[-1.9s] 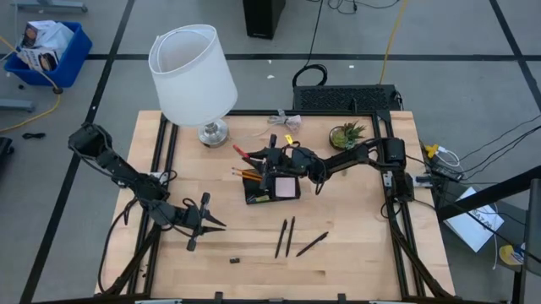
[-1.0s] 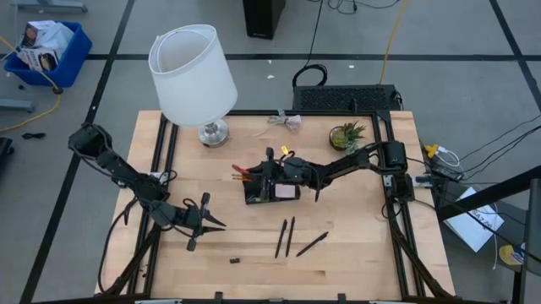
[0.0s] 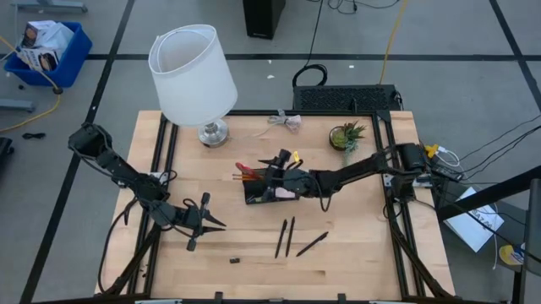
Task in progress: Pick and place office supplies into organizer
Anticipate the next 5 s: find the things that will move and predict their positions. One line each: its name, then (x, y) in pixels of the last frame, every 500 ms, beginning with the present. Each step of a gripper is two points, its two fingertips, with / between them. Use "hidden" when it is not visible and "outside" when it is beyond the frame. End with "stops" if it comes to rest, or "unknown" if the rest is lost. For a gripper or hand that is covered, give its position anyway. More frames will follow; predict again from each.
small black sharpener: (234, 261) (234, 261) (234, 261) (234, 261) (234, 261) (234, 261) (234, 261) (235, 260) (238, 256) (244, 246) (252, 234)
robot's left gripper: (226, 227)/(225, 231) (226, 228)/(225, 231) (225, 241)/(221, 254) (231, 245)/(229, 260) (230, 249)/(229, 264) (234, 252)/(233, 266) (235, 255)/(234, 267) (235, 259)/(235, 262) (239, 254)/(239, 255) (247, 244)/(247, 244) (254, 231)/(254, 232)
robot's right gripper: (253, 173)/(258, 161) (267, 197)/(271, 185) (277, 203)/(281, 191) (284, 198)/(289, 187) stops

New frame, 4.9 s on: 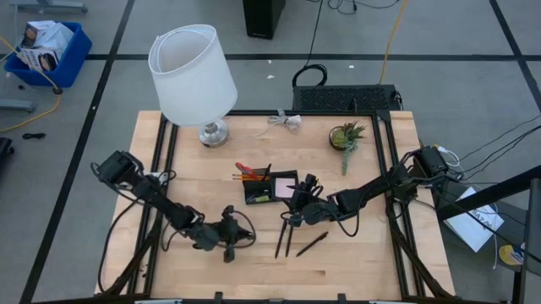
small black sharpener: (250, 237) (257, 221) (260, 203) (260, 194) (260, 194) (260, 194) hidden hidden hidden hidden hidden
robot's left gripper: (252, 235)/(252, 235) (258, 218)/(258, 218) (263, 202)/(263, 203) (259, 189)/(259, 191) (258, 191)/(258, 192) (257, 195)/(258, 197) (256, 196)/(257, 199) (257, 196)/(258, 199) (266, 202)/(266, 204) stops
robot's right gripper: (281, 198)/(286, 187) (281, 198)/(286, 187) (281, 198)/(286, 187) (281, 198)/(286, 187) (281, 198)/(286, 187) (281, 201)/(285, 189) (283, 227)/(282, 215) (308, 244)/(306, 231) (334, 244)/(329, 232) (334, 237)/(330, 225) (328, 237)/(325, 225)

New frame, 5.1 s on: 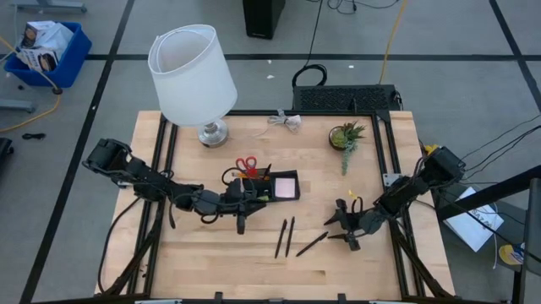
black pen: (313, 244) (312, 244) (311, 245) (310, 245) (310, 237) (310, 237) (308, 230) (305, 227) (295, 236) (286, 246) (280, 247)
robot's left gripper: (266, 202)/(266, 205) (266, 202)/(266, 205) (266, 203)/(266, 205) (266, 203)/(266, 205) (266, 203)/(266, 205) (266, 203)/(266, 206) (266, 204)/(266, 207) (266, 212)/(266, 216) (269, 219)/(272, 230) (266, 229)/(269, 235) (267, 231)/(271, 236)
robot's right gripper: (328, 238)/(324, 226) (324, 242)/(320, 230) (327, 238)/(325, 231) (328, 241)/(328, 240) (323, 236)/(323, 234) (322, 236)/(322, 234) (320, 234)/(320, 232) (317, 227)/(317, 225) (308, 241)/(308, 239) (301, 242)/(300, 240) (296, 242)/(295, 240)

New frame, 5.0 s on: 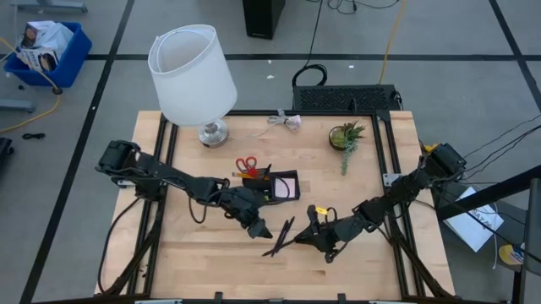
black pen: (280, 247) (275, 244) (268, 239) (268, 238) (267, 237) (268, 232) (268, 225) (267, 215) (263, 196) (258, 177) (254, 167)
robot's left gripper: (267, 231)/(271, 236) (272, 234)/(276, 239) (270, 237)/(274, 242) (272, 238)/(273, 239) (274, 237)/(274, 239) (272, 235)/(273, 237) (275, 224)/(276, 226) (275, 208)/(276, 210) (268, 195)/(269, 197) (250, 172)/(251, 174) (255, 166)/(256, 168)
robot's right gripper: (296, 242)/(295, 240) (293, 239)/(292, 237) (284, 234)/(283, 232) (283, 235)/(282, 233) (283, 230)/(282, 225) (292, 224)/(293, 218) (296, 224)/(297, 217) (297, 218)/(299, 212) (302, 211)/(304, 205) stops

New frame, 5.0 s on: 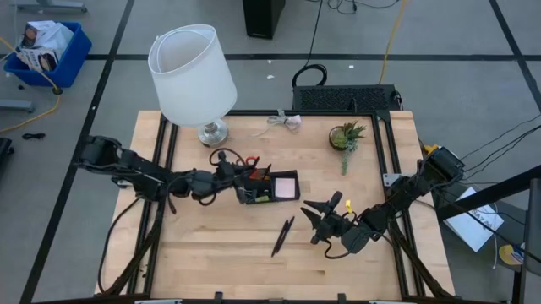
black pen: (254, 167) (254, 172) (255, 175) stops
black pen: (285, 235) (285, 235) (285, 235) (285, 235) (285, 235) (285, 235) (285, 235) (285, 239) (285, 246) stops
robot's left gripper: (255, 166)/(256, 168) (257, 165)/(259, 169) (258, 171)/(260, 175) (259, 170)/(261, 174) (260, 179)/(262, 182) (260, 188)/(261, 192) (258, 193)/(258, 198) stops
robot's right gripper: (301, 207)/(304, 202) (301, 207)/(304, 202) (299, 215)/(301, 209) (296, 229)/(295, 223) (297, 225)/(294, 215) (295, 226)/(291, 215) (294, 224)/(291, 214) (298, 234)/(295, 226) (298, 241)/(296, 234) (296, 246)/(294, 239) (295, 242)/(295, 240)

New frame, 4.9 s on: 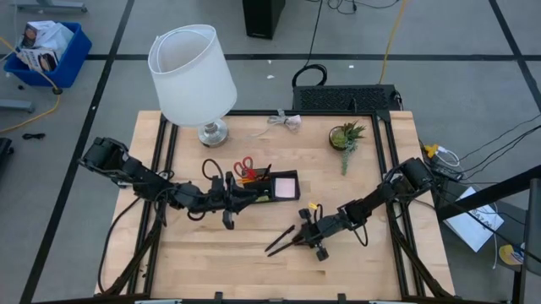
black pen: (285, 247) (286, 242) (280, 243) (273, 243) (263, 238) (261, 233) (260, 232) (259, 232) stops
robot's left gripper: (258, 193)/(258, 197) (260, 199)/(259, 202) (260, 211)/(260, 212) (255, 228)/(255, 229) (254, 230)/(254, 231) (254, 231)/(255, 232) (258, 235)/(260, 237) (261, 244)/(262, 245) (260, 246)/(260, 247) (257, 252)/(257, 252) (256, 254)/(256, 255)
robot's right gripper: (296, 243)/(294, 239) (294, 240)/(293, 238) (292, 239)/(291, 237) (283, 236)/(282, 235) (274, 230)/(273, 229) (273, 228)/(272, 226) (271, 224)/(270, 222) (272, 225)/(271, 223) (270, 227)/(269, 225) (272, 226)/(270, 222) (272, 228)/(271, 227)

